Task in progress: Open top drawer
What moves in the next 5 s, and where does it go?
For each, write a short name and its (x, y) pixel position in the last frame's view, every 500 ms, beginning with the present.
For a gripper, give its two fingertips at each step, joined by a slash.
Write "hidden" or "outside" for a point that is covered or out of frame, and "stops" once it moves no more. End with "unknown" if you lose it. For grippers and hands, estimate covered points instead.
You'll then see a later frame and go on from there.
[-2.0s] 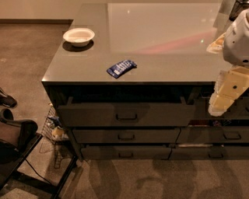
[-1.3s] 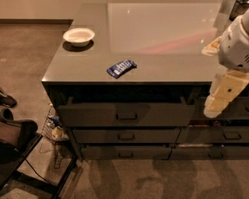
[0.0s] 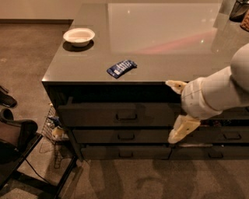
robot gripper: (167, 83)/(172, 141) (159, 88)/(165, 144) (152, 92)/(158, 147) (151, 95)/(156, 143) (149, 98)/(155, 140) (148, 101)/(153, 136) (147, 103)/(150, 131) (149, 107)/(150, 126) stops

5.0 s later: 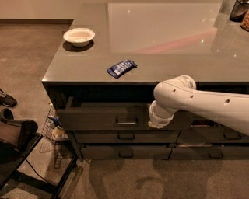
gray drawer with metal handle: (126, 115) (126, 115) (126, 115) (126, 115) (126, 115) (126, 115) (126, 115) (127, 119) (127, 123) stops
robot gripper: (149, 107)/(150, 124) (149, 107)/(150, 124) (149, 107)/(150, 124) (149, 107)/(150, 125) (149, 106)/(152, 135) (150, 105)/(154, 144) (150, 105)/(153, 143) (151, 114)/(153, 137) (153, 123)/(154, 137) (153, 123)/(154, 137) (153, 125)/(154, 139)

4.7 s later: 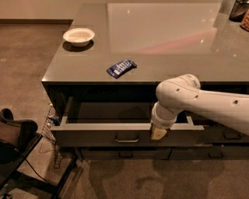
gray drawer with metal handle: (127, 124) (127, 125) (127, 126) (127, 129) (127, 131) (127, 133) (127, 134) (127, 136) (127, 140) (128, 143) (128, 144)
robot gripper: (153, 124)/(154, 137) (153, 126)/(154, 139) (153, 128)/(155, 141) (154, 134)/(156, 148) (155, 138)/(157, 153) (156, 142)/(157, 156) (156, 144)/(158, 158) (157, 148)/(158, 162) (158, 156)/(160, 170) (159, 162)/(161, 176) (160, 164)/(161, 178)

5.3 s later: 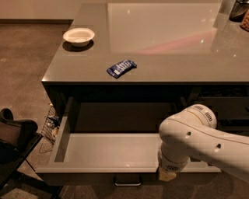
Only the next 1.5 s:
robot gripper: (160, 164)/(161, 178) (160, 153)/(163, 193) (160, 145)/(165, 194) (158, 124)/(167, 178)

